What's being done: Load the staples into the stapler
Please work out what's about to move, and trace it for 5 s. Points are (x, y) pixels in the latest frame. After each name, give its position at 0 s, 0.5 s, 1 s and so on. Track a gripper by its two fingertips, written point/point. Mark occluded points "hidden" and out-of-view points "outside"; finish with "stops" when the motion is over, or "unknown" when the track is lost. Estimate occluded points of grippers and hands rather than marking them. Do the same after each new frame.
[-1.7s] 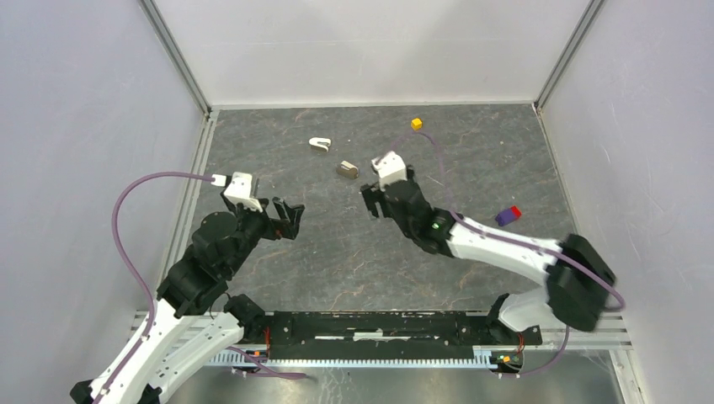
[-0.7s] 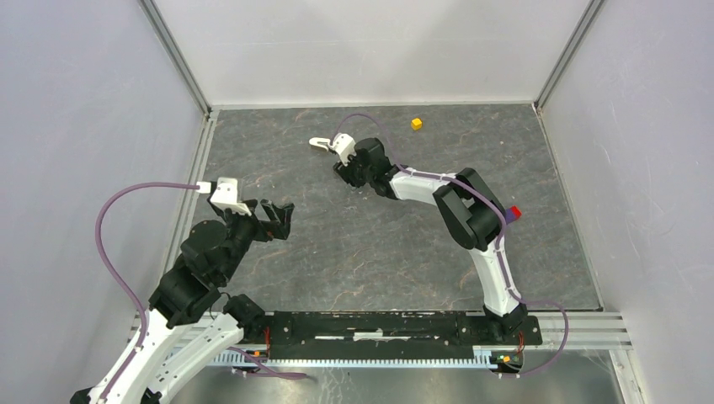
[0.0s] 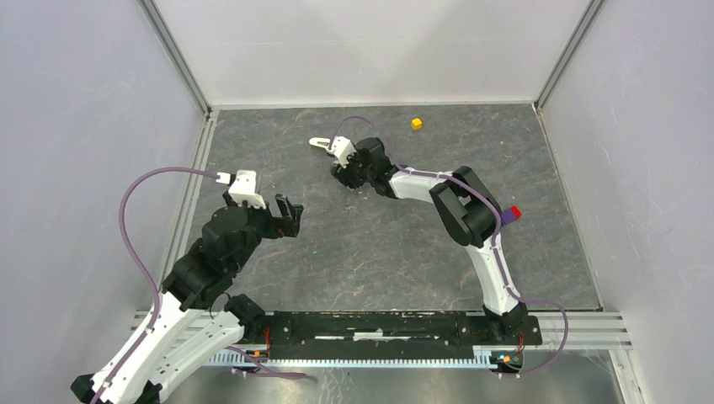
beige mini stapler: hidden hidden (329, 173) (329, 173) (328, 175) (329, 182) (342, 203) (352, 231) (355, 236) stops
robot's left gripper: (268, 203)/(301, 205) (281, 214)/(312, 213) (272, 210)/(302, 205) (260, 211)/(291, 208) (257, 211)/(288, 208) (256, 211)/(287, 208) (256, 212)/(287, 208) (256, 212)/(288, 208) (256, 212)/(287, 209) (255, 213)/(286, 209) (269, 214)/(296, 212)
robot's right gripper: (341, 180)/(350, 165) (343, 178)/(345, 174) (340, 184)/(350, 166) (337, 176)/(341, 154) (327, 174)/(330, 153) (327, 183)/(330, 165) (340, 203)/(342, 188) (355, 238)/(357, 224) (367, 256)/(362, 235) (360, 241)/(349, 218) (360, 242)/(353, 229)

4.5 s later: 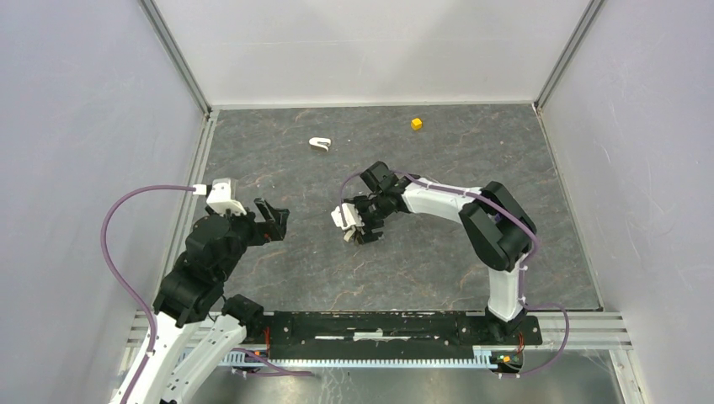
beige mini stapler: (354, 234) (358, 238) (369, 233) (366, 213) (365, 209) (365, 209) (364, 205) (358, 206) (354, 211) (350, 213) (346, 214)
robot's left gripper: (255, 213)/(286, 209) (274, 216)/(300, 214) (311, 224)/(331, 219) (336, 217)/(354, 213) (346, 212)/(360, 210) (353, 209)/(362, 208) (357, 209)/(362, 208) (350, 205)/(355, 210) (348, 208)/(353, 214) (343, 208)/(348, 214) (339, 207)/(345, 212)
robot's right gripper: (361, 242)/(349, 219) (360, 243)/(355, 231) (370, 240)/(372, 230) (360, 218)/(366, 209) (359, 219)/(366, 211) (359, 217)/(366, 209) (357, 219)/(370, 204) (378, 205)/(389, 190) (362, 194)/(371, 187) (343, 203)/(351, 199) (361, 204)/(368, 202)

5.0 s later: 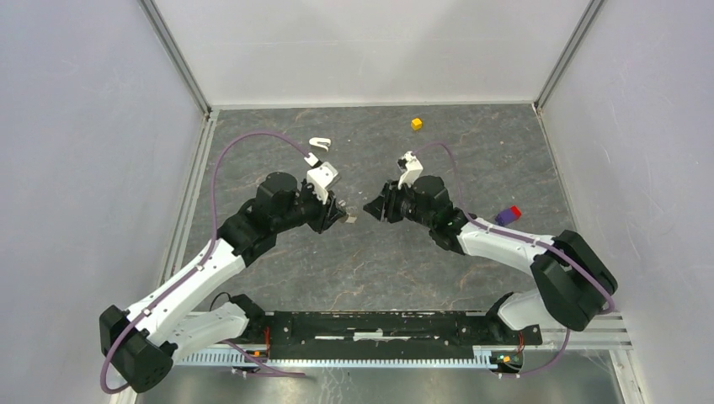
beige mini stapler: (346, 214) (356, 227) (364, 236) (365, 238) (365, 224) (393, 208) (439, 214) stops
robot's left gripper: (339, 206)/(344, 211) (341, 210)/(346, 216) (356, 228)/(358, 236) (359, 233)/(360, 241) (357, 222)/(361, 241) (312, 196)/(337, 219) (289, 197)/(319, 214) (285, 197)/(316, 212) (295, 197)/(326, 206) (289, 160)/(318, 154) (305, 134)/(327, 129)
robot's right gripper: (364, 207)/(370, 206) (374, 217)/(385, 207) (373, 246)/(374, 217) (359, 248)/(358, 227) (357, 243)/(356, 236) (390, 200)/(394, 195) (436, 215)/(440, 210) (432, 221)/(443, 206) (412, 196)/(432, 177) (409, 204)/(434, 186) (403, 200)/(426, 182)

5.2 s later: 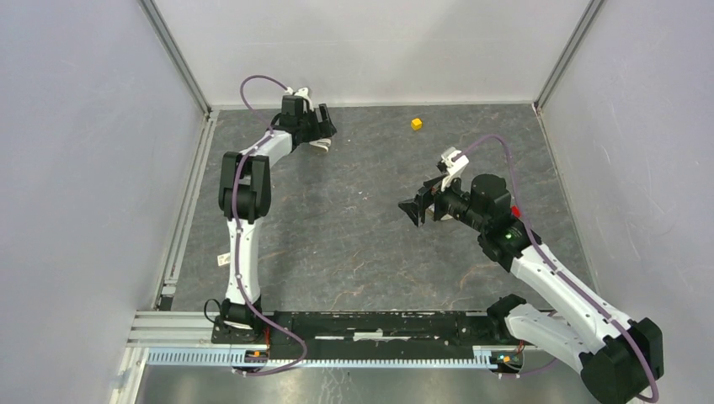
white mini stapler: (320, 143) (325, 149) (330, 156) (342, 162) (353, 175) (368, 181) (380, 187) (379, 193) (378, 198) (372, 213) (367, 223)
robot's left gripper: (315, 135)/(335, 130) (328, 146)/(343, 143) (330, 153)/(344, 153) (339, 161)/(349, 163) (344, 176)/(352, 179) (374, 182)/(382, 191) (373, 182)/(381, 192) (362, 181)/(379, 199) (338, 171)/(354, 185) (356, 191)/(362, 219) (360, 205)/(360, 233)
robot's right gripper: (399, 203)/(422, 184) (398, 199)/(421, 180) (399, 198)/(421, 179) (401, 194)/(425, 176) (405, 189)/(429, 180) (389, 177)/(402, 172) (380, 186)/(387, 183) (380, 188)/(383, 186) (388, 195)/(390, 189) (376, 216)/(376, 208) (373, 223)/(373, 215)

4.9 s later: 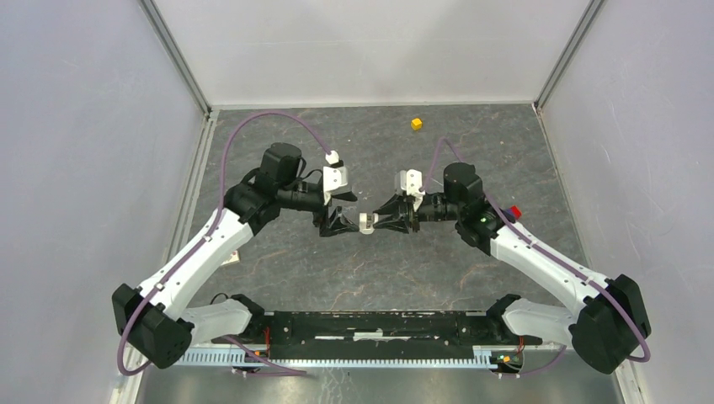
white mini stapler: (368, 223) (365, 222) (363, 221) (366, 217) (352, 210) (357, 221) (357, 224) (383, 192) (392, 193) stops
robot's left gripper: (357, 201)/(359, 229) (367, 214)/(367, 236) (364, 216)/(365, 223) (355, 207)/(356, 214) (349, 201)/(351, 208) (359, 215)/(359, 222) (358, 217)/(359, 225) (313, 178)/(338, 201) (266, 197)/(300, 199) (254, 205)/(288, 202) (252, 207)/(285, 204)
robot's right gripper: (373, 223)/(373, 215) (371, 223)/(371, 215) (370, 221)/(371, 213) (376, 220)/(378, 212) (380, 221)/(386, 198) (362, 234)/(365, 206) (356, 231)/(357, 223) (381, 197)/(386, 192) (390, 189)/(396, 188) (384, 196)/(399, 194) (408, 204)/(417, 202)

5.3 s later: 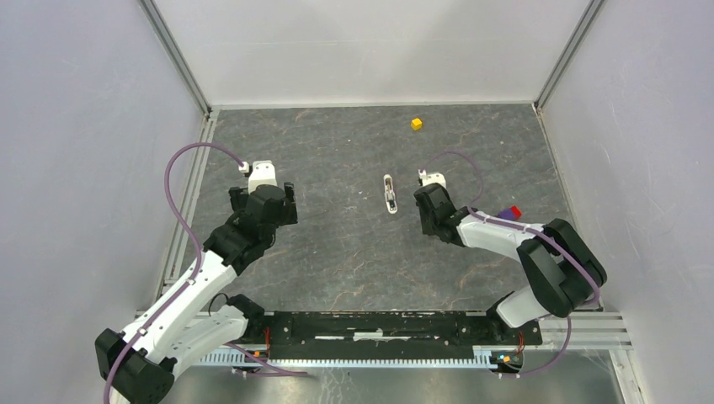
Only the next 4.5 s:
small white staple box: hidden hidden (228, 258) (228, 258) (228, 258) (228, 258) (232, 254) (276, 242) (314, 238) (324, 245)
robot's left gripper: (251, 207)/(285, 203) (250, 208)/(284, 203) (230, 230)/(259, 213) (204, 263)/(219, 236) (221, 276)/(221, 248) (224, 276)/(223, 252) (224, 265)/(224, 255) (271, 235)/(275, 227) (317, 248)/(326, 236) (304, 229)/(315, 215)
robot's right gripper: (429, 223)/(433, 223) (441, 216)/(444, 216) (442, 212)/(453, 210) (425, 205)/(448, 200) (420, 203)/(444, 196) (419, 203)/(442, 196) (419, 201)/(443, 193) (418, 202)/(443, 194) (419, 208)/(444, 200) (413, 219)/(432, 213)

